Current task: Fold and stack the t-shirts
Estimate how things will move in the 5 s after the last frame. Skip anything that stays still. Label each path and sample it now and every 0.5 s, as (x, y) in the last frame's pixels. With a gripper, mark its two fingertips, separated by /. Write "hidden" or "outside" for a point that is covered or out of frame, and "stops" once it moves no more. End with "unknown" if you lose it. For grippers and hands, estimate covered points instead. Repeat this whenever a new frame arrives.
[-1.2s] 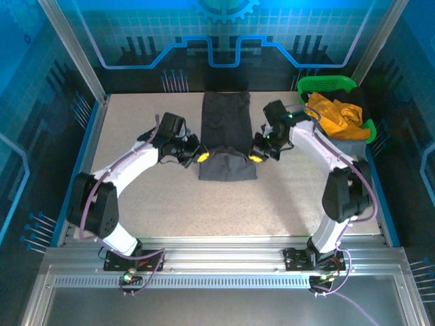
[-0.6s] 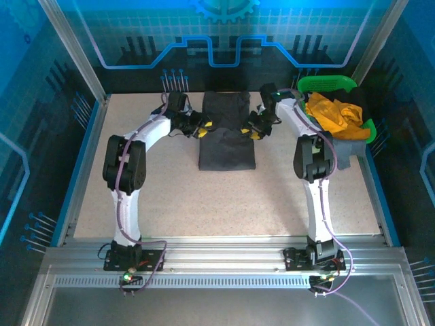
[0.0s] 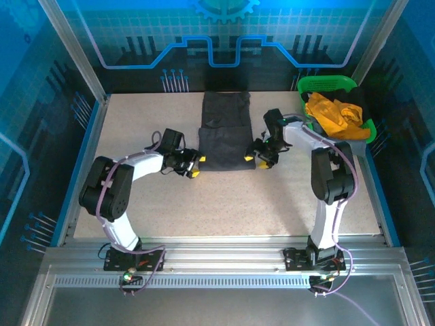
dark gray t-shirt: (226, 132) (227, 132) (230, 145) (234, 155) (235, 144) (236, 141) (236, 140) (219, 134) (170, 119) (138, 111) (137, 112)
robot's left gripper: (196, 168)/(202, 158) (205, 162)/(206, 159) (205, 174)/(205, 173) (209, 174)/(210, 174) (214, 119)/(215, 117) (208, 136)/(215, 126) (242, 169)/(248, 154) (246, 149)/(246, 148) (175, 133)/(175, 131) (146, 122)/(146, 121) (139, 129)/(149, 114)
robot's right gripper: (250, 159)/(261, 165) (253, 164)/(253, 165) (257, 183)/(257, 183) (261, 184)/(261, 185) (261, 129)/(262, 130) (263, 123)/(273, 131) (272, 152)/(282, 161) (275, 148)/(284, 158) (271, 137)/(279, 146) (257, 130)/(266, 138) (252, 109)/(263, 121)

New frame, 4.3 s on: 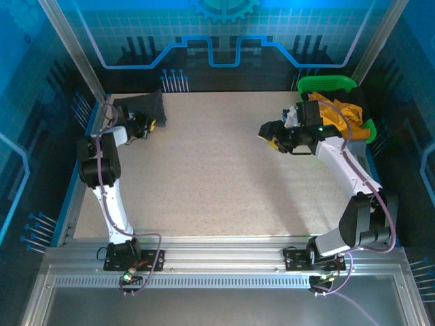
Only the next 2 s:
robot's left gripper: (151, 121)/(152, 120) (145, 124)/(147, 121) (142, 118)/(158, 102) (118, 162)/(144, 154) (127, 162)/(150, 157)
robot's right gripper: (261, 133)/(270, 141) (253, 122)/(261, 129) (257, 98)/(272, 112) (288, 134)/(312, 142) (284, 149)/(308, 149)

